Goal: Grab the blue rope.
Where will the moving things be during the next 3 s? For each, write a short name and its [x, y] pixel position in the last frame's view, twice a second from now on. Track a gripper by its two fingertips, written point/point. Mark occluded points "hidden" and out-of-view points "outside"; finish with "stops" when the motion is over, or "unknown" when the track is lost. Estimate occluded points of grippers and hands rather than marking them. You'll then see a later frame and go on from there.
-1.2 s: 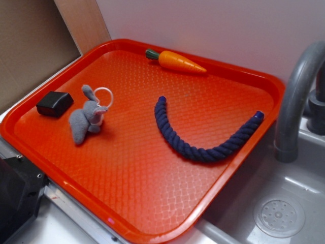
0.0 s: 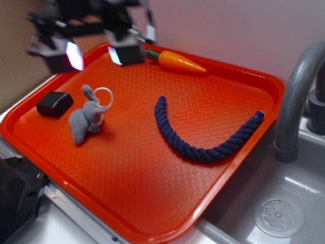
blue rope: [197, 152] [197, 152] [197, 152] [197, 152] [194, 149] [184, 141] [179, 137]
robot's right gripper: [80, 66]/[129, 58] [133, 96]/[178, 90] [141, 117]/[182, 109] [148, 120]/[185, 113] [155, 120]/[176, 117] [146, 117]/[164, 117] [112, 52]/[133, 47]

